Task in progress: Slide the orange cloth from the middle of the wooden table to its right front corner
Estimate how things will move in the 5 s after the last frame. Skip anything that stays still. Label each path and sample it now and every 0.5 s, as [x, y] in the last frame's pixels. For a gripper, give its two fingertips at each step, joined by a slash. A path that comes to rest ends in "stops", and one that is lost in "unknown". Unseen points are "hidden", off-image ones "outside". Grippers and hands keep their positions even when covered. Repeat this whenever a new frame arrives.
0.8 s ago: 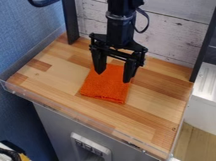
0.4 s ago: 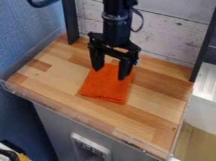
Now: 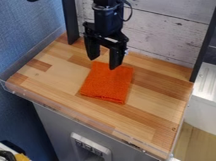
orange cloth: [107, 82] [107, 82] [107, 82] [107, 82] [107, 82] [110, 83] [130, 91] [148, 101] [156, 110] [158, 117] [157, 118]
black robot gripper: [93, 59]/[112, 69] [92, 53]/[107, 63] [95, 58]/[103, 63] [97, 64]/[100, 66] [96, 73]/[99, 74] [98, 77]/[101, 78] [115, 87]/[118, 88] [131, 98]/[134, 99] [140, 108]/[144, 109] [140, 114]/[148, 117] [131, 109]/[150, 116]

